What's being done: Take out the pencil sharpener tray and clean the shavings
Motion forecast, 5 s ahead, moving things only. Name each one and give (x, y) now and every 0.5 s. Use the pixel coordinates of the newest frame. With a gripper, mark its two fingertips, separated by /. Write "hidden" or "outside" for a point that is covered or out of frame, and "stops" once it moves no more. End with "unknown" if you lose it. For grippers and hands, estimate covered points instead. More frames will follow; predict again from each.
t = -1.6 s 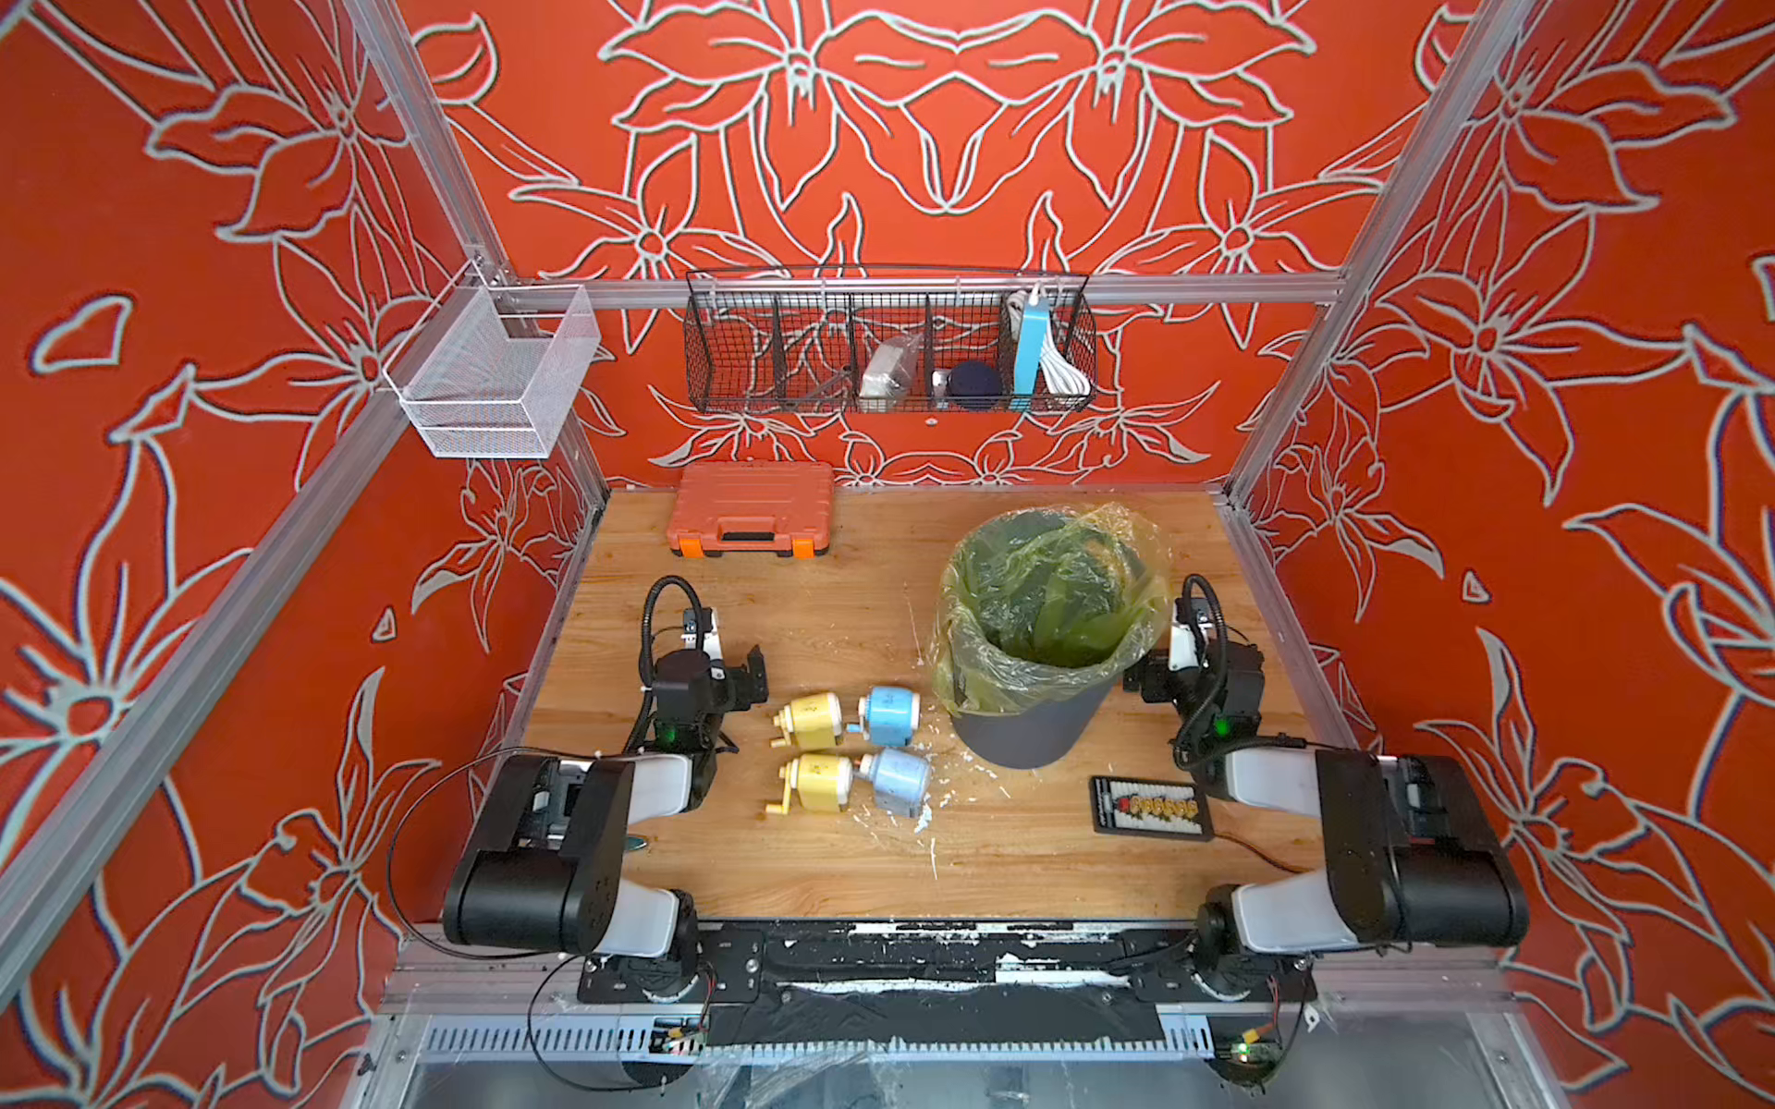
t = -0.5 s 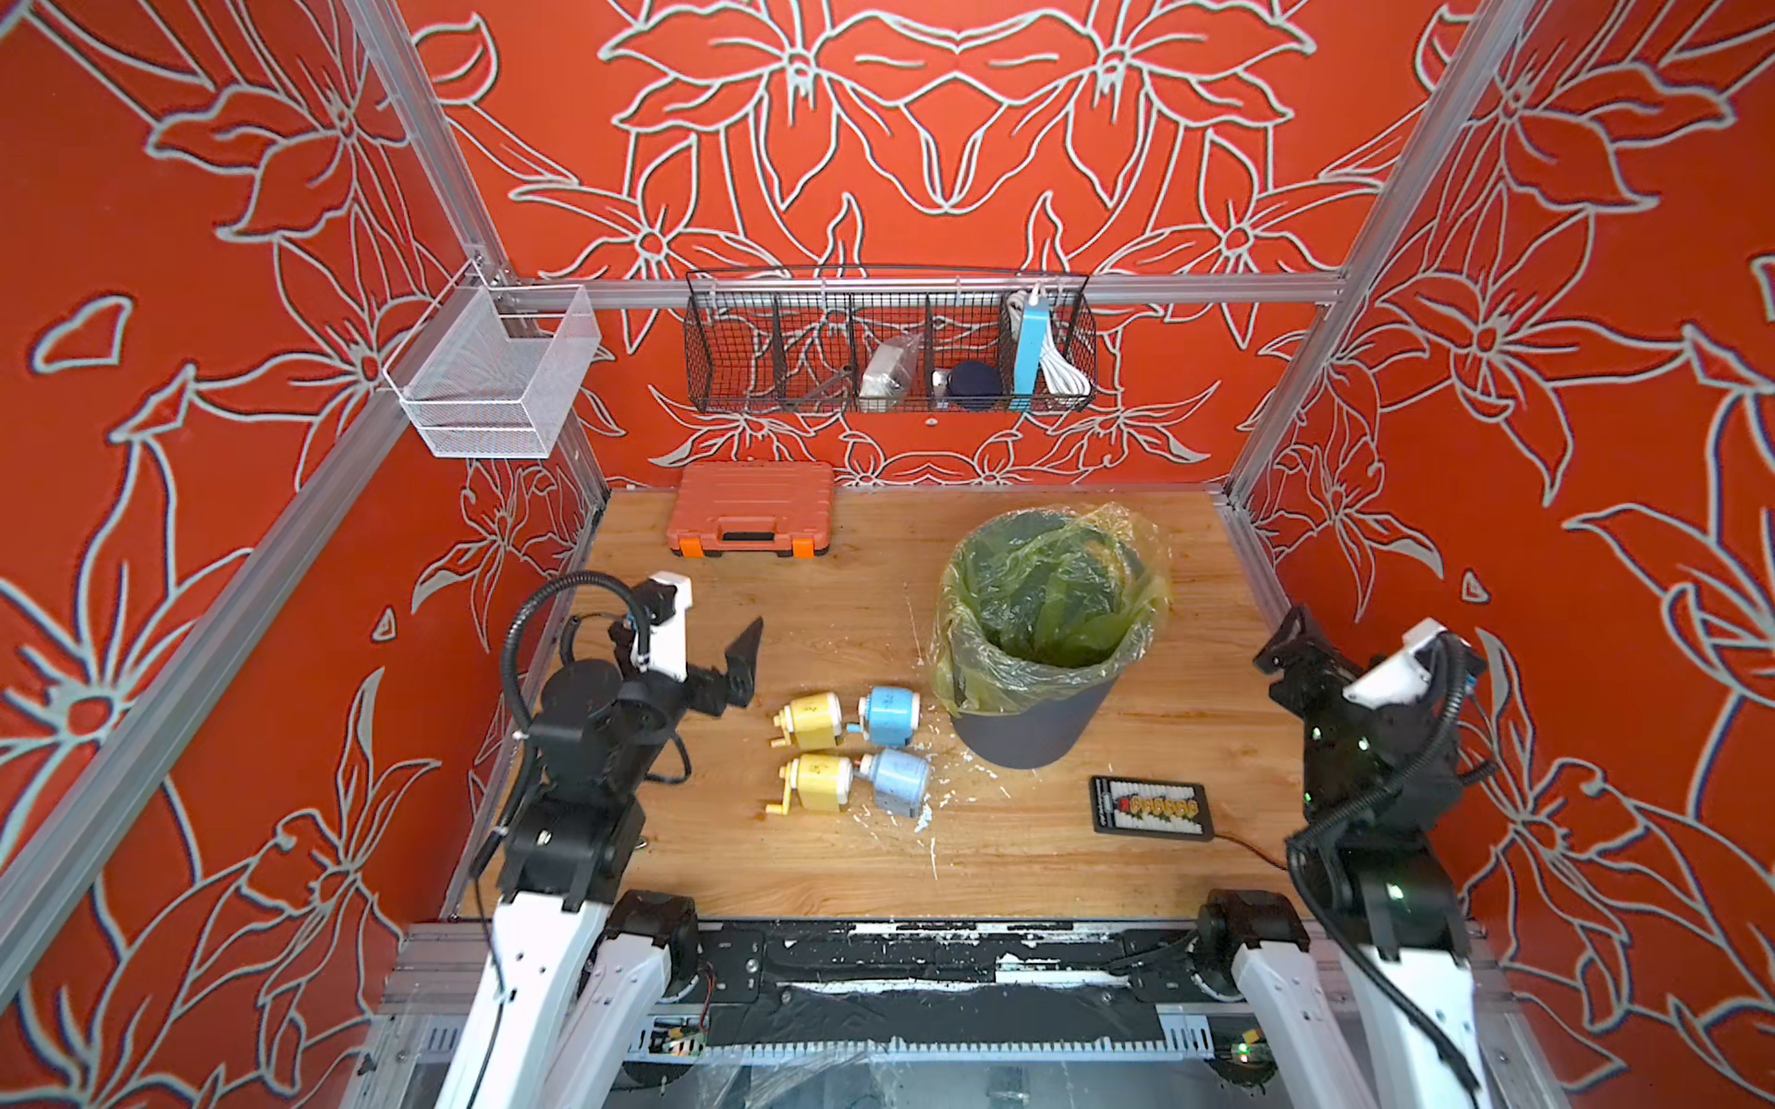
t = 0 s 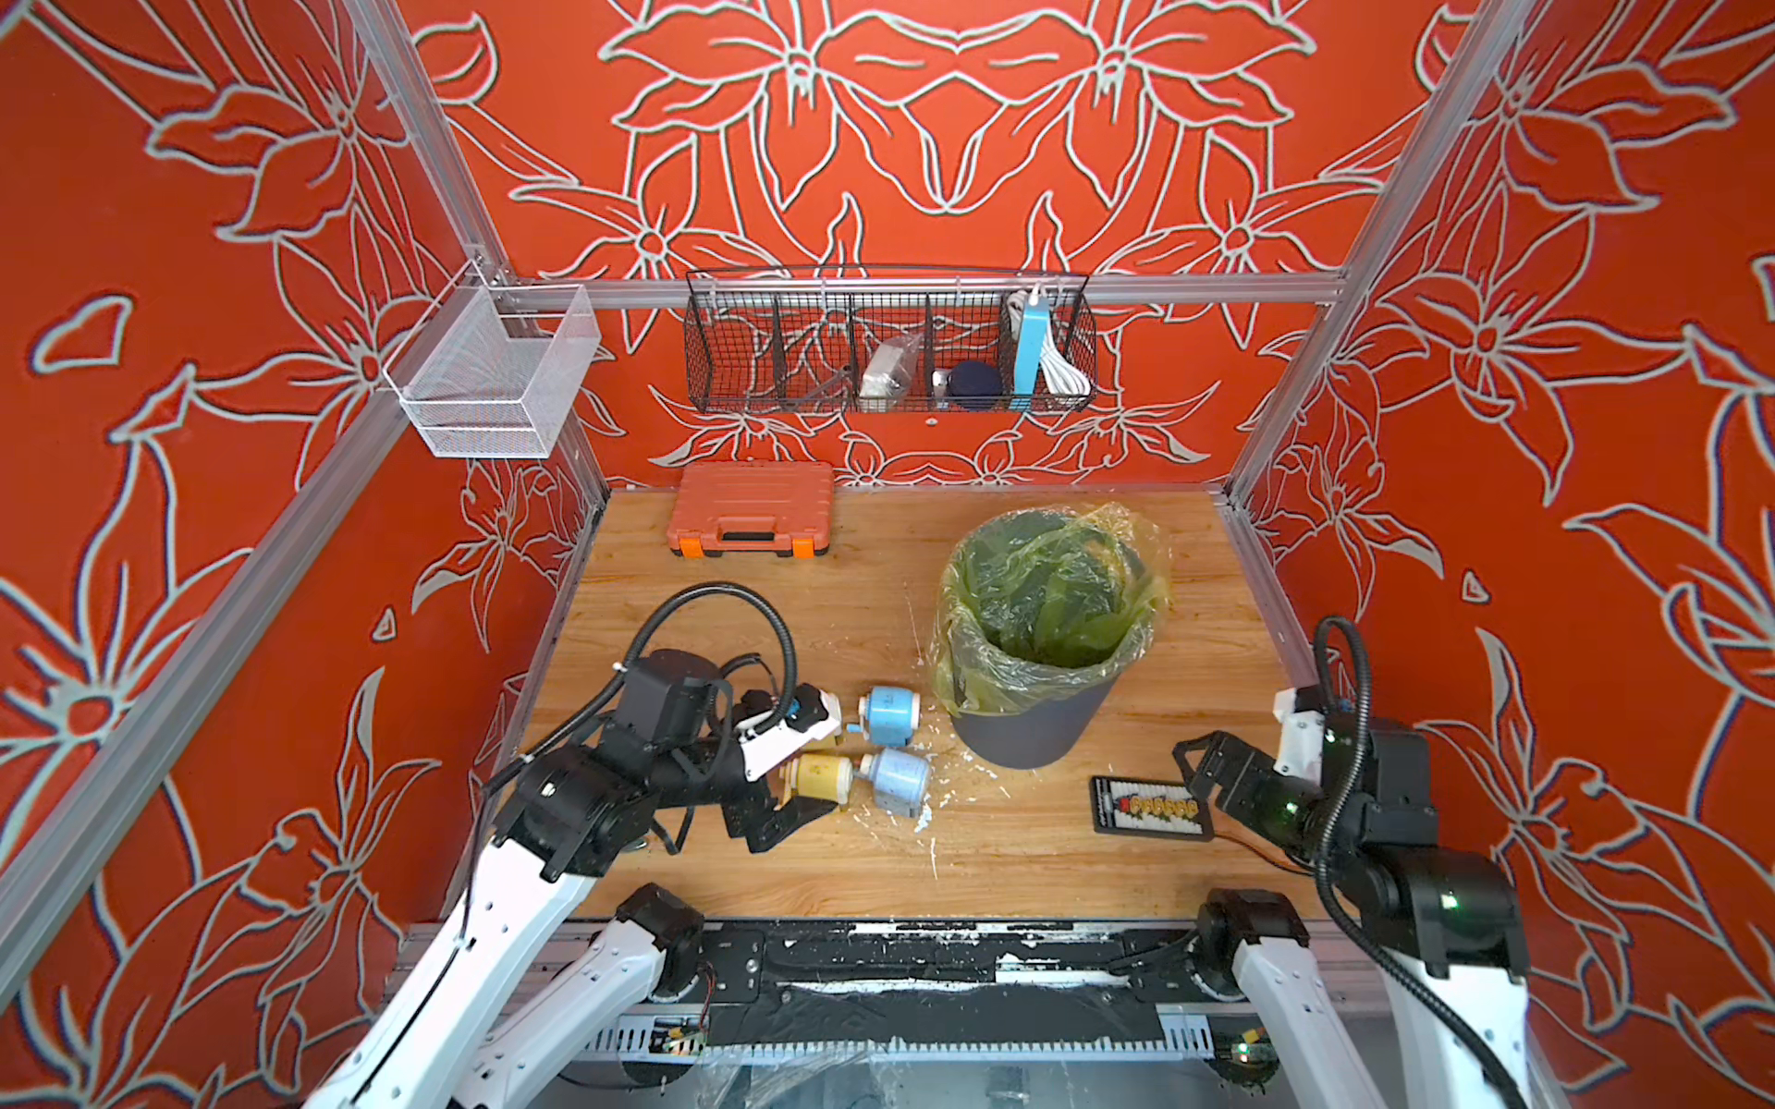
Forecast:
pale blue pencil sharpener: (896, 776) (896, 776) (896, 776) (896, 777) (898, 779) (872, 775) (858, 794) (851, 815) stops
clear shavings tray: (913, 793) (913, 793) (913, 793) (913, 793) (915, 793) (893, 786) (885, 807) (882, 829) stops
robot's left gripper: (807, 729)/(834, 804) (886, 770)/(880, 833) (920, 742)/(911, 799) (908, 752)/(897, 806) (910, 761)/(900, 802) (884, 745)/(877, 794) (860, 784)/(856, 839) (863, 799)/(861, 855) stops
robot's right gripper: (1175, 749)/(1237, 787) (1155, 795)/(1209, 826) (1154, 798)/(1208, 827) (1155, 794)/(1210, 822) (1152, 793)/(1220, 824) (1170, 763)/(1237, 769) (1125, 753)/(1173, 715) (1025, 825)/(1047, 746) (937, 827)/(954, 745) (909, 855)/(912, 774) (899, 872)/(899, 793)

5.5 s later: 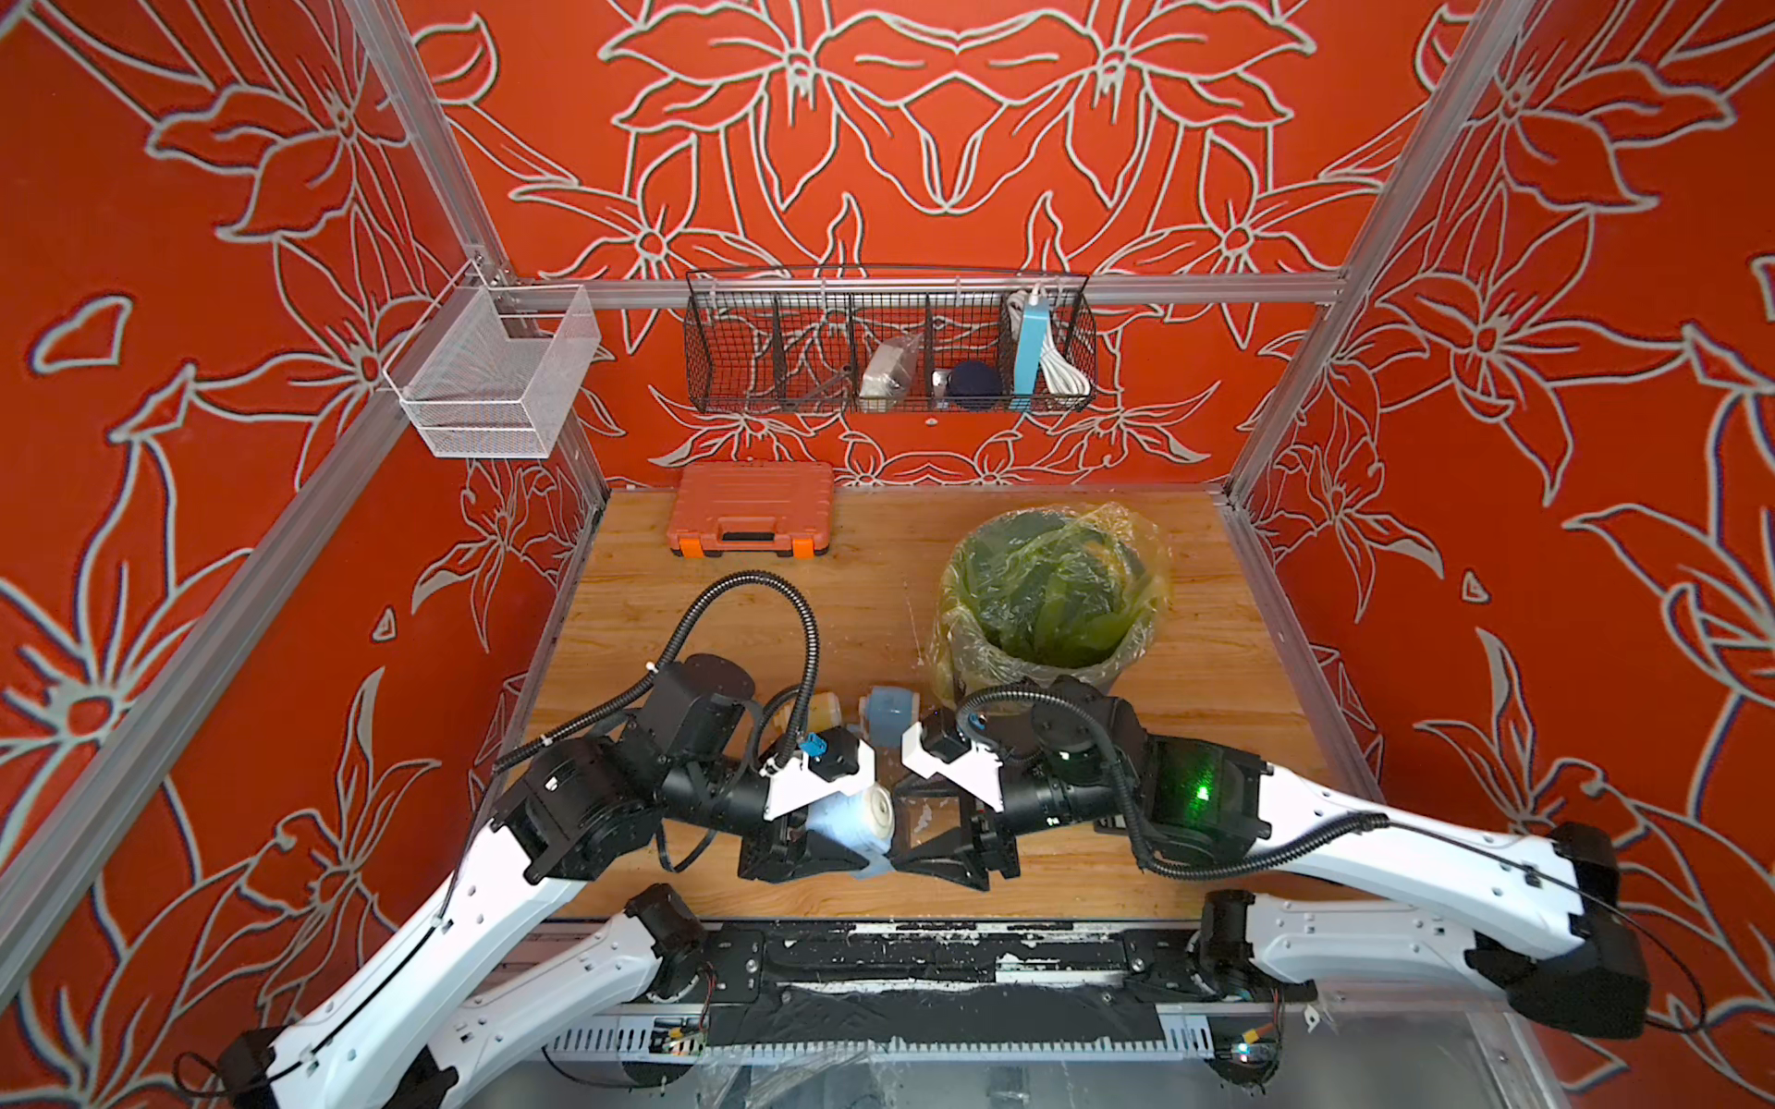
pale blue pencil sharpener: (849, 818) (846, 821) (846, 824) (846, 827) (849, 833) (852, 836) (856, 828) (858, 827) (862, 828) (874, 822) (887, 812)
clear shavings tray: (885, 823) (885, 826) (885, 829) (889, 830) (913, 832) (963, 799) (1034, 621) (1020, 581) (1051, 550) (1055, 590) (1073, 668)
robot's right gripper: (894, 868)/(895, 798) (888, 871)/(888, 807) (887, 871)/(886, 812) (888, 868)/(888, 810) (915, 867)/(915, 807) (981, 861)/(984, 801) (1041, 625)/(1078, 590) (1014, 574)/(1031, 612) (1071, 536)/(1059, 589) (1077, 553)/(1062, 604) (1120, 609)/(1126, 609)

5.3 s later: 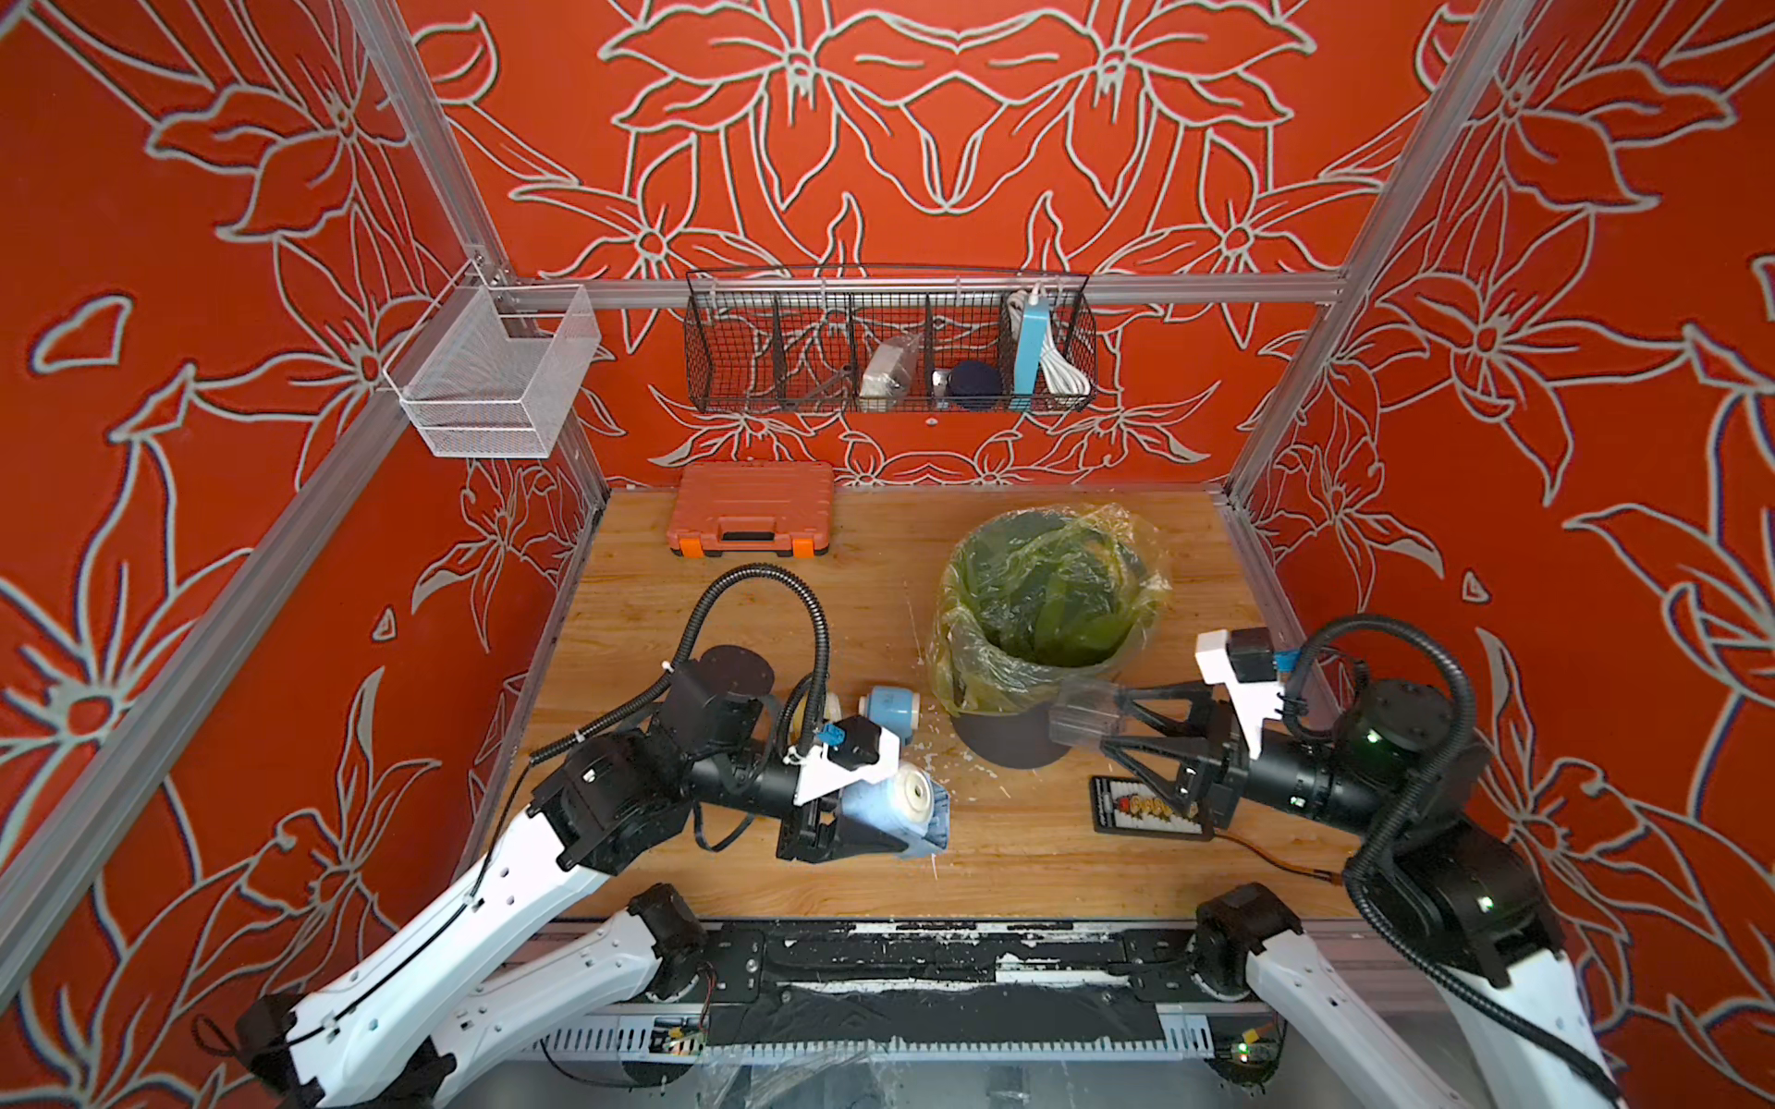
pale blue pencil sharpener: (896, 807) (906, 801) (912, 798) (908, 800) (904, 802) (904, 804) (906, 804) (908, 804) (910, 807) (914, 824) (918, 839)
clear shavings tray: (1084, 715) (1045, 751) (1006, 779) (986, 793) (970, 802) (954, 806) (950, 809) (947, 811) (945, 816) (943, 833) (940, 848)
robot's left gripper: (907, 783)/(904, 841) (917, 784)/(913, 841) (923, 780)/(919, 836) (921, 781)/(917, 838) (918, 781)/(914, 838) (919, 783)/(915, 840) (921, 780)/(918, 837) (922, 782)/(918, 839) (924, 785)/(920, 842) (922, 795)/(919, 851) (920, 818)/(921, 867)
robot's right gripper: (1100, 740)/(1111, 699) (1064, 780)/(1068, 727) (1026, 813)/(1024, 752) (997, 834)/(993, 771) (988, 837)/(985, 775) (970, 843)/(966, 782) (952, 842)/(949, 782) (1002, 850)/(998, 791) (966, 801)/(966, 798) (959, 809)/(959, 807) (1165, 723)/(1166, 721)

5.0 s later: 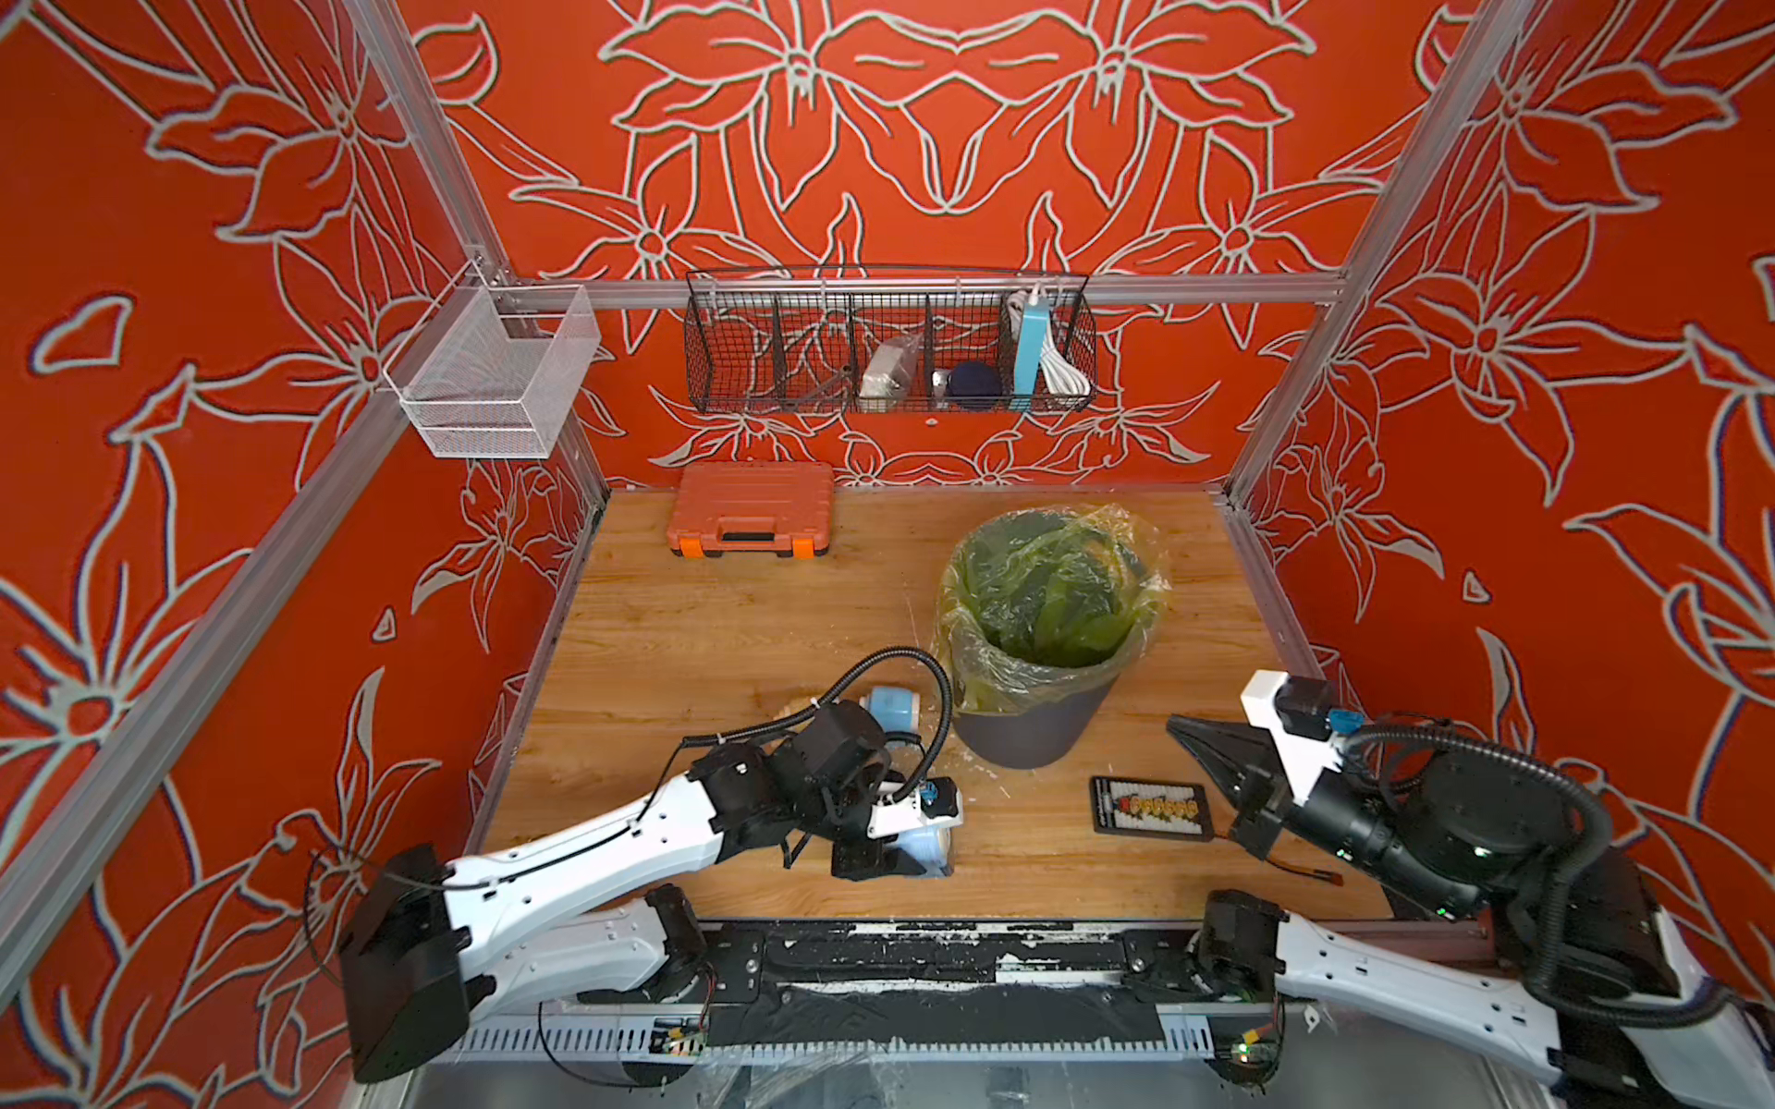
robot's left gripper: (920, 818)/(921, 868) (926, 813)/(928, 857) (921, 812)/(921, 858) (915, 817)/(913, 865) (915, 774)/(912, 842) (892, 675)/(893, 729) (906, 686)/(903, 732) (901, 702)/(898, 743) (896, 709)/(894, 747) (900, 678)/(899, 721) (887, 681)/(884, 736)
robot's right gripper: (1161, 723)/(1162, 721) (1188, 745)/(1190, 743) (1043, 818)/(1070, 764) (1074, 783)/(1111, 722) (1112, 776)/(1155, 718) (1128, 761)/(1177, 706) (1147, 765)/(1199, 708) (1152, 766)/(1204, 708) (1145, 763)/(1196, 705) (1129, 758)/(1176, 702) (996, 766)/(1030, 688)

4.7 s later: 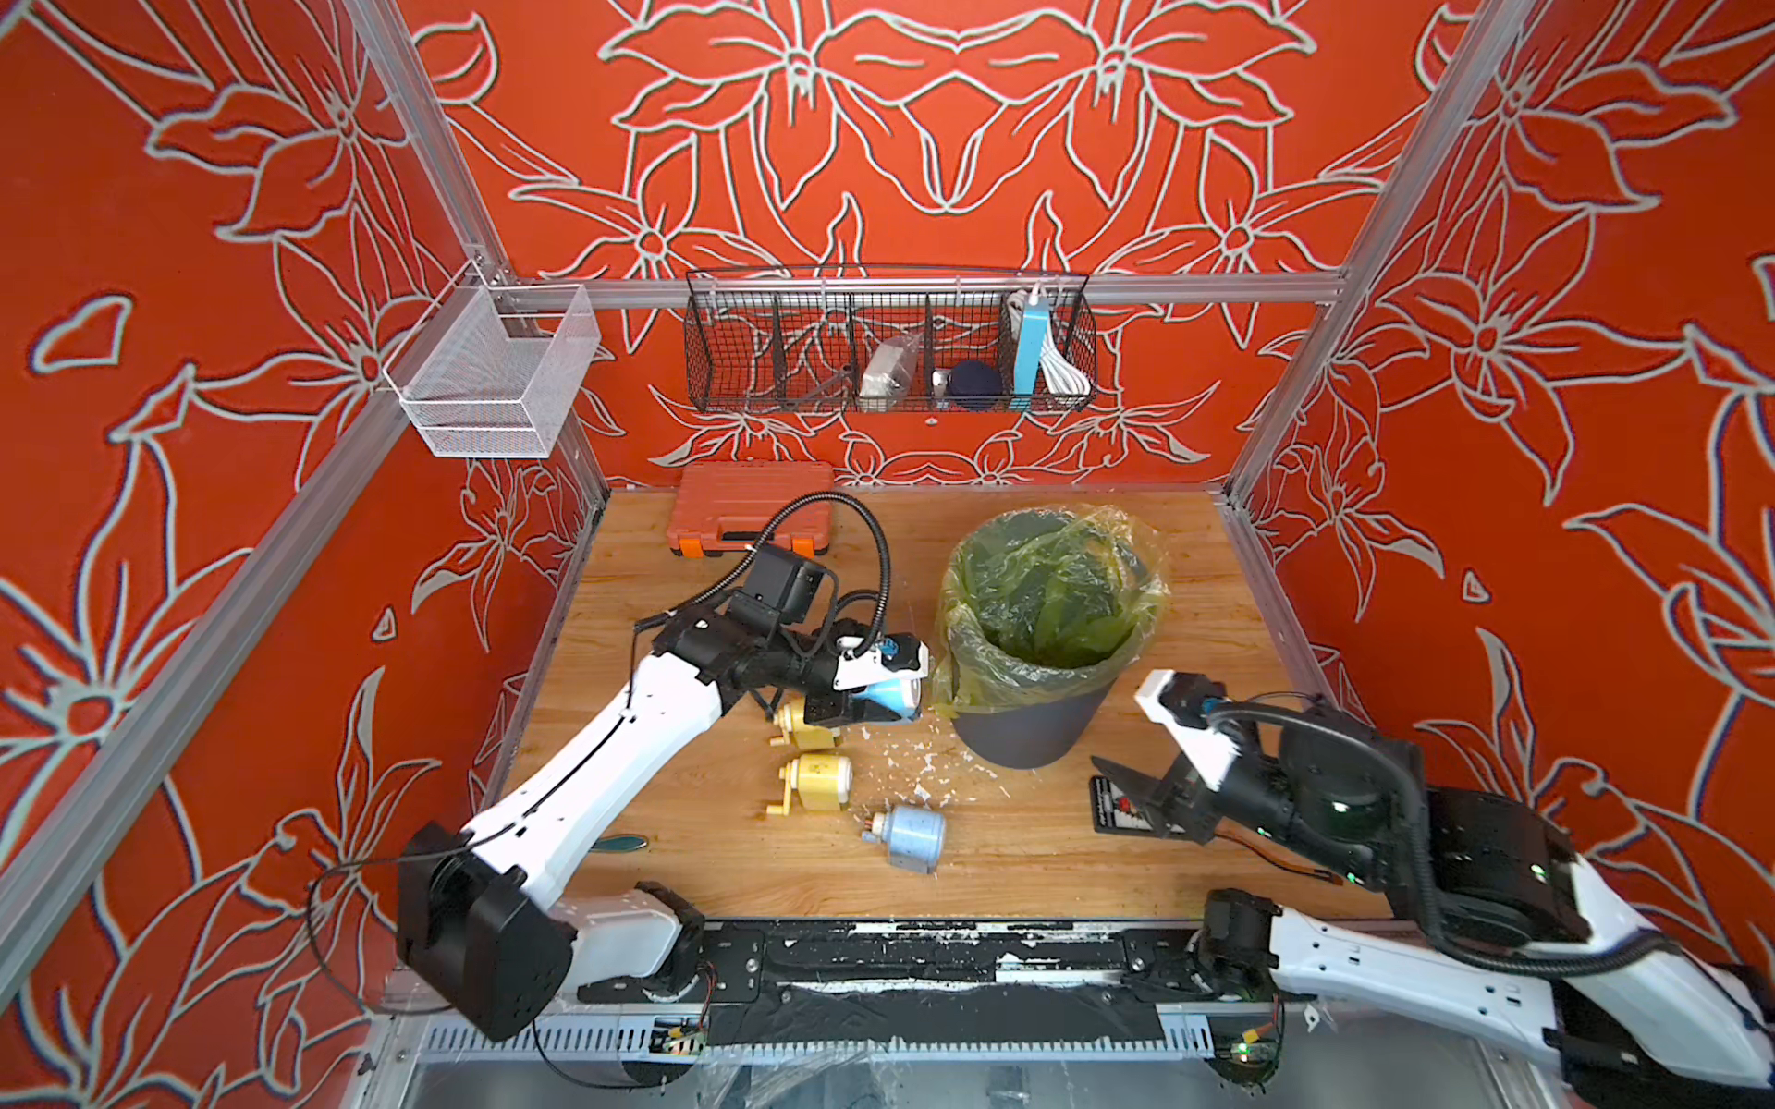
bright blue pencil sharpener: (885, 690) (872, 723) (876, 735) (878, 738) stops
smoky clear shavings tray: (910, 699) (905, 735) (910, 749) stops
robot's left gripper: (898, 668)/(896, 715) (889, 700)/(884, 757) (897, 710)/(891, 766) (901, 716)/(894, 772) stops
robot's right gripper: (1088, 759)/(1133, 693) (950, 771)/(976, 688) (914, 789)/(926, 708) (912, 781)/(920, 723) (913, 796)/(921, 727) stops

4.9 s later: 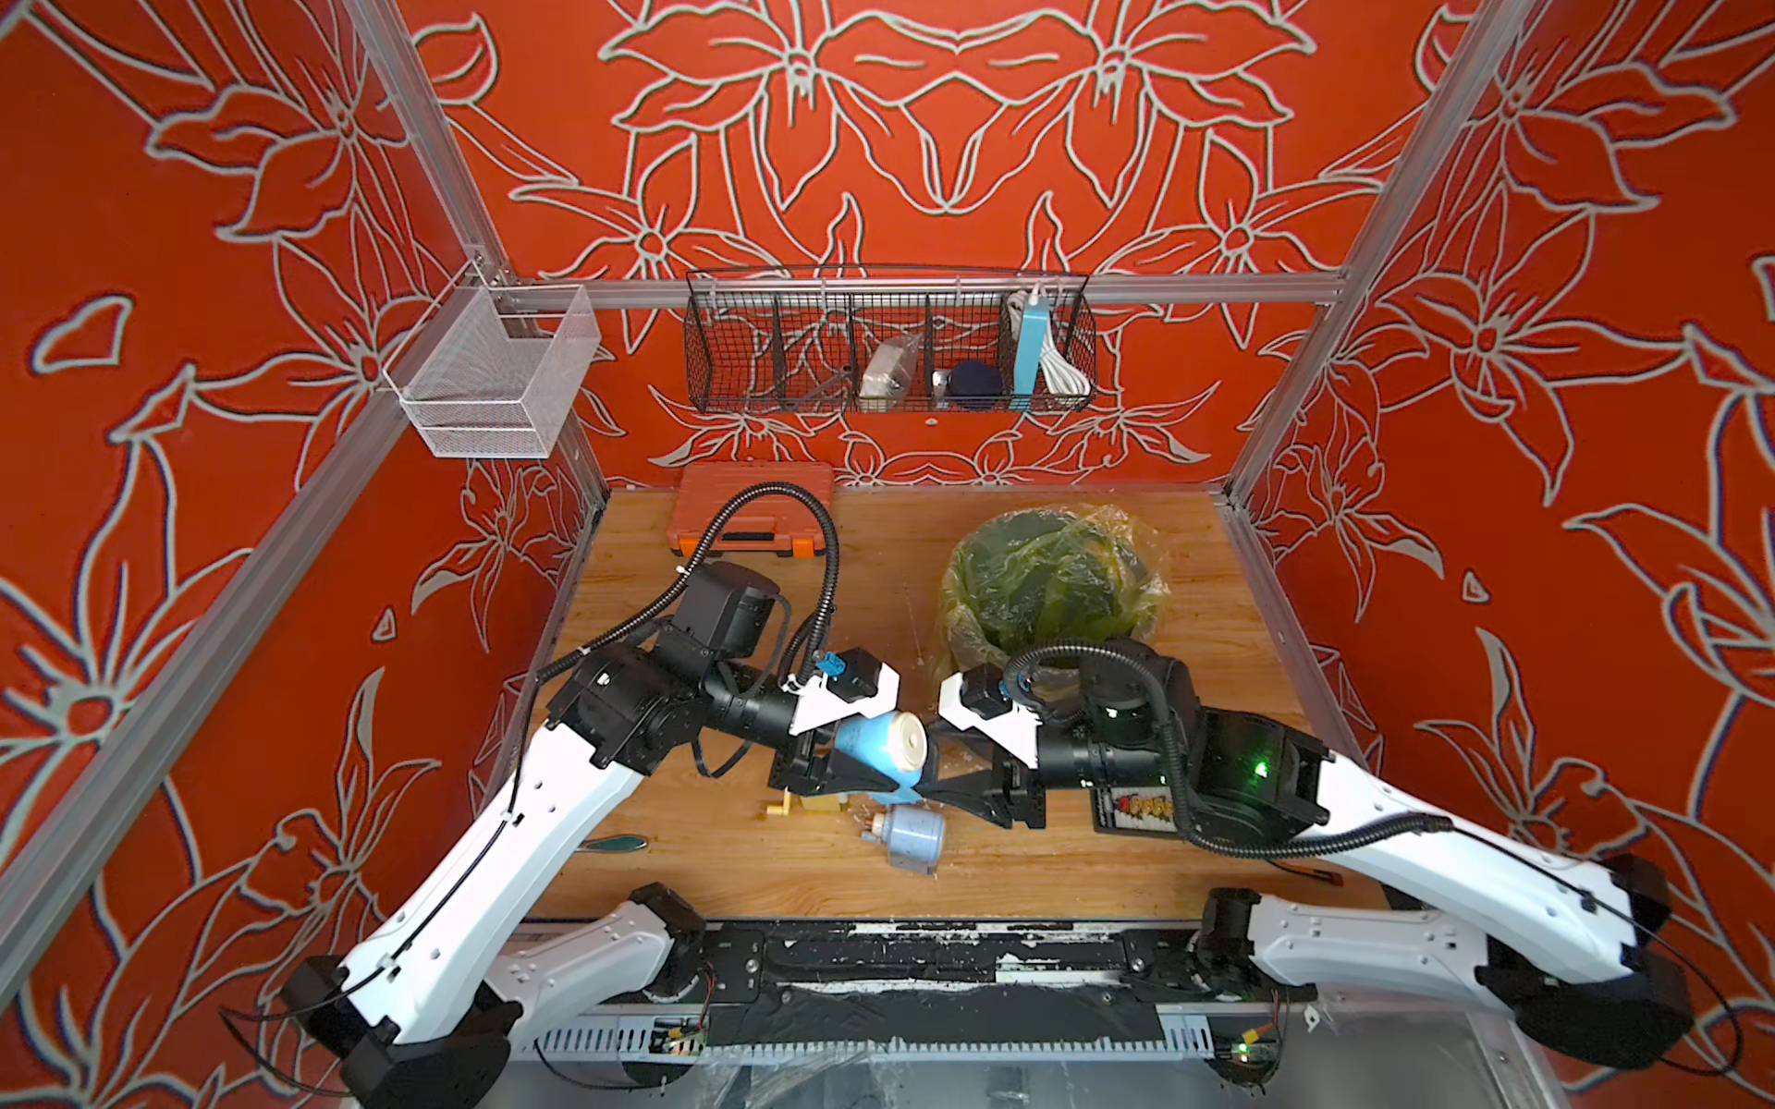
smoky clear shavings tray: (915, 760) (918, 762) (922, 768) (939, 771) (1008, 686) (1076, 602) (1042, 568) (1062, 563) (1062, 586) (1075, 564) (1084, 582)
robot's right gripper: (920, 794)/(926, 738) (913, 802)/(919, 742) (915, 801)/(919, 745) (939, 807)/(945, 751) (992, 805)/(999, 746) (1071, 627)/(1110, 590) (1036, 566)/(1051, 602) (1085, 543)/(1071, 594) (1085, 567)/(1070, 618) (1105, 532)/(1091, 575) (1112, 559)/(1093, 608)

